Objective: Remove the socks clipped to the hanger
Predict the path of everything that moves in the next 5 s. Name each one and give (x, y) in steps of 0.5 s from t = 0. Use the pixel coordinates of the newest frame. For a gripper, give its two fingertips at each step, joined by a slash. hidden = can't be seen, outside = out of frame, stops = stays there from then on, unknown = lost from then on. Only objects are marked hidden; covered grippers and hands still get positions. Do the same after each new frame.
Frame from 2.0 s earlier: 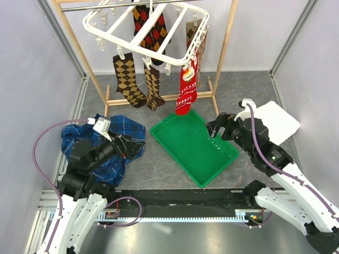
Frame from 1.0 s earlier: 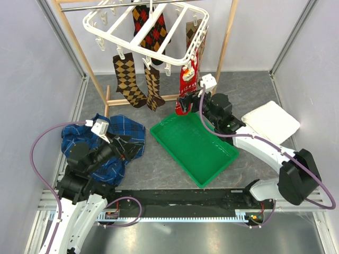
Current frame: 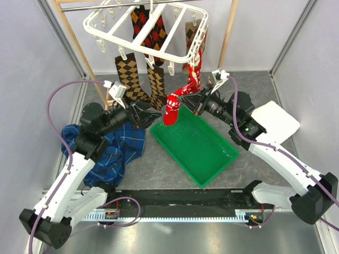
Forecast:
red Christmas sock: (182, 95) (185, 96) (186, 95) (186, 96) (186, 95) (186, 90) (185, 91) (184, 92) (183, 92) (181, 99) (177, 116)
robot's left gripper: (151, 105)/(161, 113) (166, 106)/(174, 114) (176, 112)/(177, 112) (171, 109)/(177, 118) (176, 116)/(177, 117) stops
robot's right gripper: (179, 98)/(179, 98) (179, 98)/(179, 98) (182, 101)/(182, 101) (182, 102)/(182, 102) (179, 103)/(179, 103) (197, 89)/(208, 88) (195, 68)/(209, 64) (189, 66)/(201, 60) (184, 64)/(194, 59) (189, 59)/(189, 59) (191, 71)/(203, 67)

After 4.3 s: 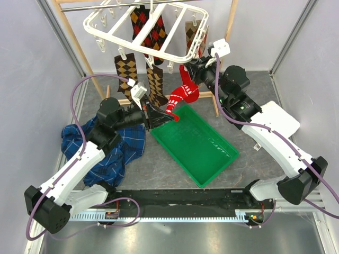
red Christmas sock: (183, 92) (179, 108) (180, 129) (188, 146) (191, 143) stops
red Christmas sock: (193, 79) (193, 80) (193, 80) (193, 80) (194, 79) (192, 79) (192, 77) (194, 78) (188, 83) (186, 85) (186, 88)
brown and yellow argyle sock: (156, 87) (156, 87) (156, 87) (156, 87) (156, 87) (156, 87) (157, 87) (158, 86) (148, 84) stops
robot's left gripper: (174, 117)/(174, 117) (174, 117)/(174, 117) (185, 125)/(185, 125) (189, 138)/(195, 141) (183, 128)/(194, 138) (170, 120)/(183, 132) (163, 117)/(176, 130) (170, 108)/(184, 121) (178, 101)/(192, 113) (183, 103)/(183, 103) (183, 110)/(183, 110)
robot's right gripper: (186, 61)/(190, 60) (189, 62)/(193, 60) (207, 89)/(224, 83) (224, 103)/(242, 100) (199, 90)/(217, 86) (185, 77)/(202, 74) (191, 71)/(191, 71) (195, 72)/(195, 72) (185, 80)/(185, 80) (181, 83)/(185, 81) (195, 64)/(204, 63)

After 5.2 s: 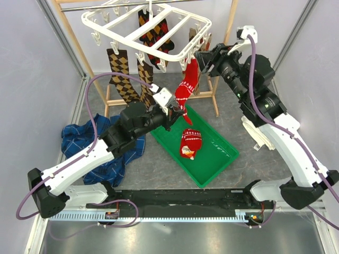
red Christmas sock: (186, 88) (185, 91) (185, 91) (185, 100) (185, 113) (191, 131) (191, 139) stops
brown and yellow argyle sock: (147, 84) (150, 85) (150, 84) (148, 84) (149, 85) (156, 86) (154, 88) (159, 86) (155, 87) (155, 87) (158, 89)
brown and yellow argyle sock: (122, 78) (125, 79) (125, 79) (124, 78) (124, 79) (130, 81) (127, 81) (130, 81) (128, 81) stops
robot's left gripper: (184, 111)/(184, 111) (184, 112)/(184, 112) (185, 113)/(185, 113) (185, 113)/(185, 113) (185, 114)/(185, 114) (193, 124)/(193, 124) (189, 137)/(197, 142) (172, 121)/(185, 126) (153, 107)/(167, 109) (161, 102)/(161, 102) (169, 109)/(169, 109)
robot's right gripper: (196, 53)/(207, 52) (192, 55)/(203, 54) (190, 47)/(201, 47) (188, 48)/(194, 48) (188, 53)/(194, 53) (200, 92)/(216, 90) (218, 113)/(234, 112) (220, 118)/(237, 116) (219, 119)/(235, 117) (211, 121)/(227, 118) (203, 86)/(214, 82)

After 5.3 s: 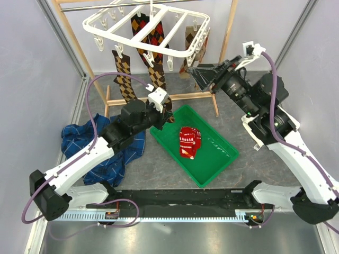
brown and yellow argyle sock: (160, 92) (164, 97) (164, 98) (163, 98) (163, 99) (162, 99) (162, 98) (163, 97) (162, 96) (161, 94) (159, 95)
brown and yellow argyle sock: (124, 79) (132, 81) (131, 81) (130, 81) (130, 81) (132, 82) (136, 82) (136, 82) (131, 81) (133, 81) (128, 81)
robot's left gripper: (172, 113)/(172, 113) (174, 116)/(174, 116) (172, 117)/(172, 117) (173, 118)/(173, 118) (173, 121)/(173, 121) (170, 124)/(170, 124) (168, 123)/(168, 123) (168, 124)/(168, 124) (168, 124)/(168, 124) (158, 112)/(167, 120) (159, 102)/(171, 110)
robot's right gripper: (189, 68)/(198, 65) (148, 69)/(160, 63) (141, 64)/(157, 59) (140, 64)/(157, 58) (150, 61)/(169, 53) (152, 68)/(168, 60) (159, 73)/(173, 68) (167, 78)/(179, 76) (163, 84)/(169, 83) (162, 86)/(162, 86) (159, 85)/(159, 85)

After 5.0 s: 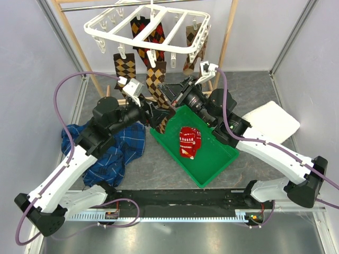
brown and yellow argyle sock: (159, 95) (159, 94) (160, 96) (163, 98) (165, 101) (167, 103) (167, 103) (167, 109) (164, 124) (168, 127) (175, 130)
robot's left gripper: (158, 103)/(169, 111) (159, 100)/(172, 107) (158, 97)/(171, 103) (170, 104)/(170, 104) (171, 107)/(171, 107) (172, 107)/(172, 107) (173, 109)/(173, 109) (173, 111)/(173, 111) (169, 123)/(169, 123) (176, 122)/(176, 122) (171, 120)/(184, 126)
robot's right gripper: (159, 85)/(159, 85) (159, 86)/(159, 86) (159, 86)/(159, 86) (160, 90)/(168, 89) (161, 53)/(174, 53) (152, 63)/(167, 62) (150, 60)/(164, 60) (156, 56)/(156, 56) (152, 70)/(165, 69) (190, 105)/(204, 100) (198, 115)/(211, 110)

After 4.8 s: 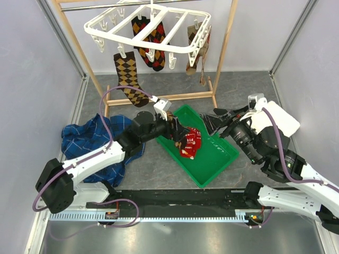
brown and yellow argyle sock: (175, 130) hidden (175, 131) (177, 136) stops
brown and yellow argyle sock: (129, 80) (128, 80) (129, 80) (128, 80) (128, 80) (129, 80) (129, 82) (136, 88) (142, 93) stops
robot's left gripper: (178, 123)/(189, 130) (149, 107)/(163, 110) (173, 118)/(185, 123) (161, 127)/(176, 132) (133, 103)/(151, 103) (133, 87)/(145, 87) (140, 92)/(140, 92) (151, 100)/(151, 100) (153, 106)/(153, 106) stops
robot's right gripper: (200, 113)/(213, 109) (192, 116)/(206, 111) (196, 118)/(210, 114) (200, 117)/(213, 113) (195, 118)/(209, 115) (193, 120)/(207, 115) (181, 100)/(194, 96) (142, 65)/(157, 61) (118, 66)/(135, 61) (122, 62)/(140, 58) (121, 58)/(139, 52)

